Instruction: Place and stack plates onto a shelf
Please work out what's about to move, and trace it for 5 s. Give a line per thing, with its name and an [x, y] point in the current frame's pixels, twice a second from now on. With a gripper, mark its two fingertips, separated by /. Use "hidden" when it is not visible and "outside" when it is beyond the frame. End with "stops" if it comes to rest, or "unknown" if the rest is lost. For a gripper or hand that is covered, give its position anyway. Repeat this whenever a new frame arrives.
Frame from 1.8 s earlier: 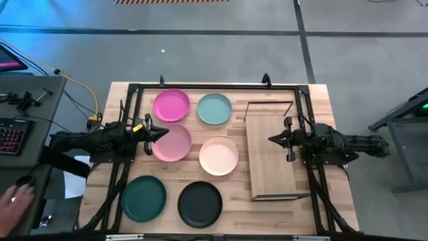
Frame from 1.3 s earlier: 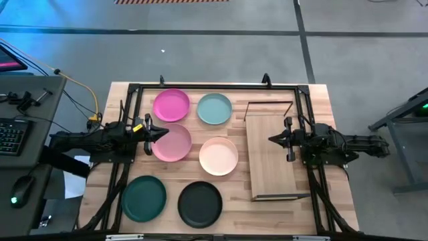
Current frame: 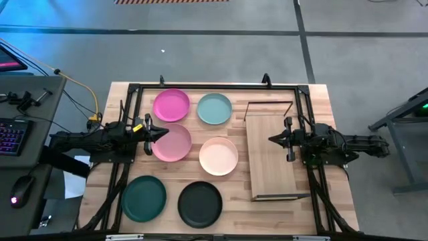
pale peach plate: [219, 157] [219, 157] [219, 157] [219, 157] [219, 157] [219, 157] [219, 157] [220, 158] [230, 153] [246, 145] [262, 137]
robot's right gripper: [269, 139]/[269, 139] [269, 139]/[269, 139] [271, 137]/[271, 137] [280, 113]/[280, 113] [239, 136]/[243, 134] [231, 147]/[237, 143] [231, 147]/[236, 143] [233, 145]/[234, 145] [230, 141]/[230, 141] [261, 139]/[261, 139] [283, 135]/[283, 135]

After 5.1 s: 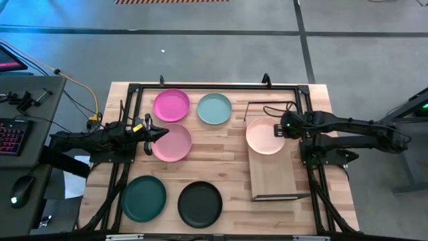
light pink plate: [171, 143] [171, 143] [171, 143] [171, 143] [171, 143] [171, 143] [171, 143] [171, 143] [171, 143] [172, 143] [183, 147]
robot's left gripper: [169, 131]/[169, 131] [169, 131]/[169, 131] [169, 131]/[169, 131] [169, 131]/[169, 131] [168, 129]/[168, 129] [165, 116]/[165, 118] [153, 148]/[159, 151] [149, 149]/[157, 150] [150, 153]/[158, 153] [155, 155]/[162, 153] [162, 148]/[163, 148]
robot's right gripper: [283, 134]/[283, 134] [284, 132]/[284, 132] [286, 128]/[291, 128] [253, 106]/[255, 105] [241, 112]/[242, 108] [242, 106]/[243, 103] [242, 107]/[242, 103] [242, 108]/[242, 104] stops

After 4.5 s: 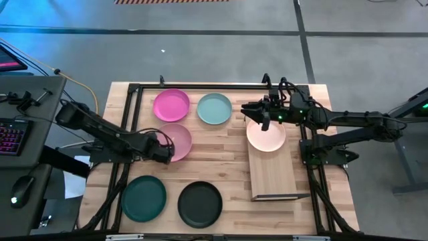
light pink plate: [172, 143] [183, 147] [188, 141] [216, 143] [245, 155] [261, 168] [264, 173] stops
robot's left gripper: [155, 155]/[162, 153] [162, 148]/[163, 148] [168, 135]/[168, 135] [193, 130]/[193, 130] [232, 140]/[232, 140] [247, 156]/[247, 156] [249, 159]/[249, 159] [253, 154]/[256, 156] [246, 134]/[249, 139] [207, 129]/[209, 134] [193, 129]/[194, 135]
robot's right gripper: [241, 110]/[242, 107] [241, 110]/[242, 107] [242, 109]/[242, 106] [243, 107]/[243, 104] [256, 101]/[256, 96] [254, 99]/[255, 95] [249, 96]/[251, 92] [249, 97]/[250, 93] [254, 95]/[255, 91] [262, 120]/[263, 114] [256, 141]/[257, 135]

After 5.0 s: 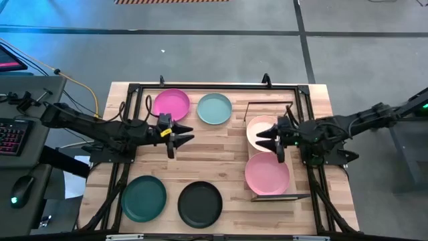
light blue plate: [215, 108] [215, 108] [215, 108] [215, 108] [215, 108] [215, 108] [215, 109] [214, 115] [216, 139] [246, 142] [253, 138]
robot's left gripper: [193, 129]/[194, 135] [194, 130]/[195, 136] [197, 117]/[202, 118] [198, 126]/[202, 124] [201, 120]/[205, 118] [198, 118]/[202, 116] [200, 118]/[200, 118] [195, 110]/[195, 110] [200, 135]/[200, 135] [230, 135]/[230, 135] [235, 132]/[235, 132]
robot's right gripper: [256, 141]/[257, 135] [254, 128]/[255, 123] [255, 127]/[255, 122] [255, 127]/[255, 122] [255, 127]/[255, 122] [255, 127]/[255, 123] [255, 127]/[255, 123] [255, 127]/[255, 123] [256, 123]/[258, 119] [268, 123]/[271, 120] [273, 135]/[277, 133]

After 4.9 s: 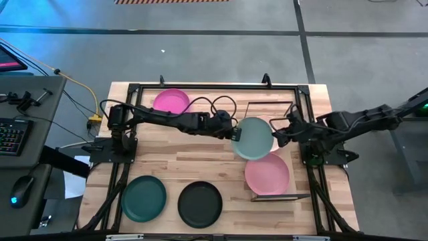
light blue plate: [252, 139] [258, 136] [265, 134] [271, 132] [269, 132] stops
robot's left gripper: [234, 133]/[234, 133] [239, 131]/[239, 131] [244, 127]/[244, 127] [253, 129]/[253, 129] [250, 127]/[250, 127] [249, 126]/[253, 127] [246, 119]/[251, 122] [220, 128]/[224, 131] [199, 129]/[200, 134] [189, 112]/[193, 114] [170, 123]/[174, 120]
robot's right gripper: [272, 134]/[277, 132] [273, 134]/[277, 132] [272, 129]/[276, 128] [271, 127]/[275, 126] [271, 126]/[275, 125] [271, 126]/[275, 125] [271, 126]/[275, 124] [267, 131]/[271, 128] [256, 131]/[259, 126] stops

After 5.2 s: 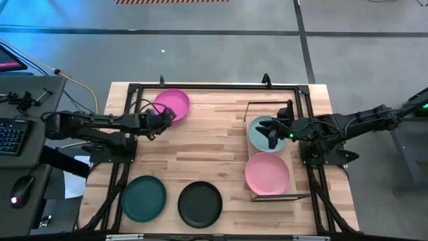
magenta plate: [171, 105] [171, 105] [174, 103] [192, 124] [211, 153] [252, 165] [266, 169] [268, 171] [272, 173] stops
robot's left gripper: [167, 124]/[171, 120] [165, 124]/[168, 120] [170, 120]/[172, 119] [178, 117]/[178, 117] [193, 152]/[193, 152] [232, 158]/[232, 158] [247, 160]/[247, 160] [249, 160]/[251, 161] [256, 165]/[260, 169] [241, 144]/[244, 150] [206, 132]/[207, 137]
robot's right gripper: [256, 127]/[259, 124] [257, 126]/[260, 122] [257, 126]/[260, 122] [256, 126]/[259, 123] [256, 127]/[259, 123] [259, 120]/[262, 116] [261, 120]/[264, 115] [261, 120]/[264, 116] [261, 121]/[264, 116] [261, 123]/[264, 118] [258, 125]/[261, 120]

